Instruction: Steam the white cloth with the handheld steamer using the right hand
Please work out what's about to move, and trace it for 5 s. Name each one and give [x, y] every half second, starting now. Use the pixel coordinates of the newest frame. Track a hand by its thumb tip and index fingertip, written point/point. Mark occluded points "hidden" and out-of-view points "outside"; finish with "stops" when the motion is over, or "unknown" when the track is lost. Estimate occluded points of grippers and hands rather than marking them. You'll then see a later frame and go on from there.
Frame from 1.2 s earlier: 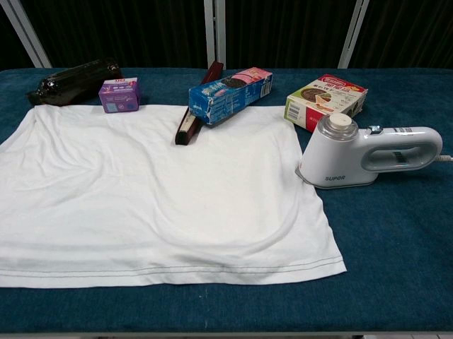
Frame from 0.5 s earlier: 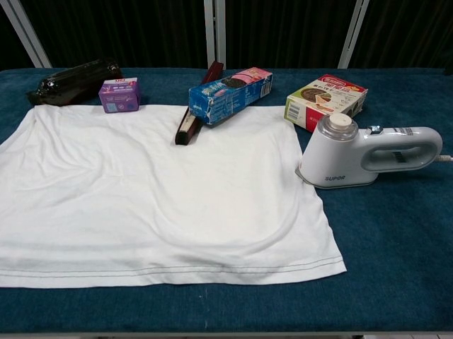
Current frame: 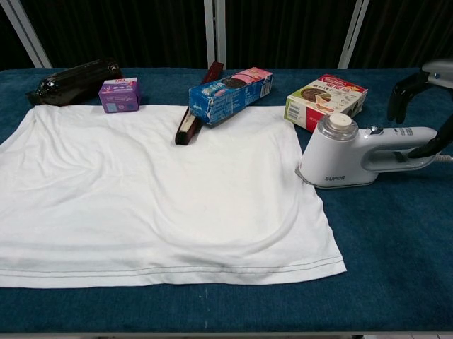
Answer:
white handheld steamer: [362, 152] [363, 152] [363, 153] [366, 153] [369, 156] [368, 150] [364, 127] [347, 97] [308, 111] [261, 149] [245, 184]
right robot hand: [408, 155]/[391, 119] [390, 165]/[377, 129] [386, 172]/[372, 129] [386, 181]/[373, 132] [386, 191]/[378, 137] [379, 182]/[378, 132] [370, 154]/[375, 106] [354, 123]/[359, 72] [316, 134]/[316, 86] [270, 170]/[264, 126] [260, 203]/[247, 157]
left robot hand: outside outside outside outside outside outside outside [26, 183]/[64, 129] [65, 193]/[90, 167] [75, 192]/[98, 173] [78, 195]/[100, 173]

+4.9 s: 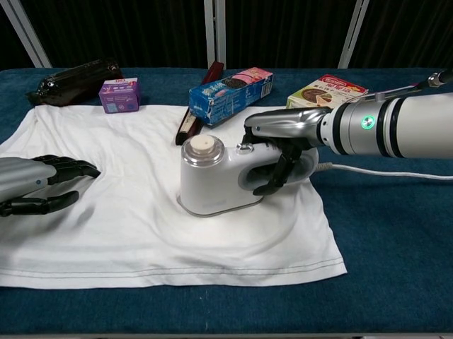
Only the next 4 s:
white handheld steamer: [241, 174] [261, 226] [296, 138] [294, 177] [311, 225] [389, 134] [392, 149] [388, 152] [388, 152]
right robot hand: [253, 193]/[243, 148] [285, 243]/[263, 194] [307, 160]/[302, 115] [309, 197]/[299, 151] [335, 246]/[314, 196] [406, 162]/[410, 112] [411, 175]/[402, 127] [417, 179]/[387, 129] outside
left robot hand: [78, 195]/[100, 174] [81, 194]/[102, 172] [82, 194]/[103, 172] [84, 194]/[104, 172] [81, 191]/[104, 171] [38, 143]/[65, 124] [6, 131]/[36, 113] [4, 129]/[33, 112] outside

